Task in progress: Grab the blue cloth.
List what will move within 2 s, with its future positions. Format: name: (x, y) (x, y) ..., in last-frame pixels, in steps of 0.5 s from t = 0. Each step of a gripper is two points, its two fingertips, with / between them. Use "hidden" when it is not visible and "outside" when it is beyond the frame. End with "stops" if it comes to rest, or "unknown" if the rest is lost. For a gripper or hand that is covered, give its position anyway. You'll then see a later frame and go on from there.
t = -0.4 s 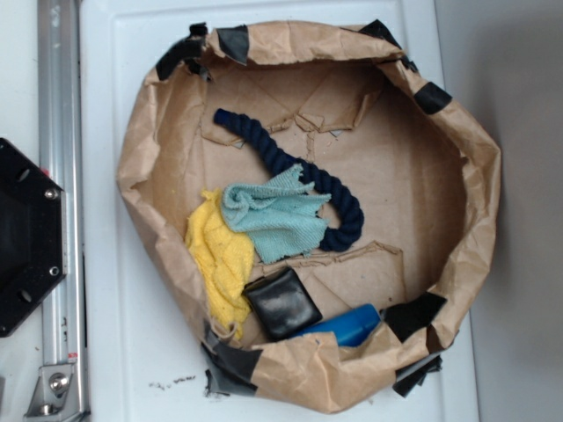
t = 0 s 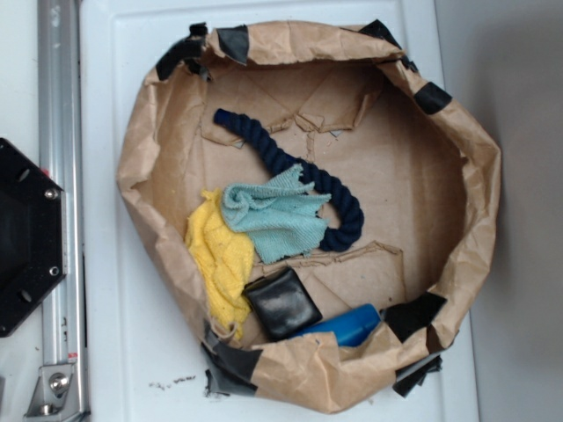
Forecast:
light blue cloth: (275, 214) (275, 214) (275, 211) (273, 205) (271, 199)
black robot gripper: outside outside (284, 154)/(281, 220) (279, 166)/(274, 215) (274, 178)/(267, 211)

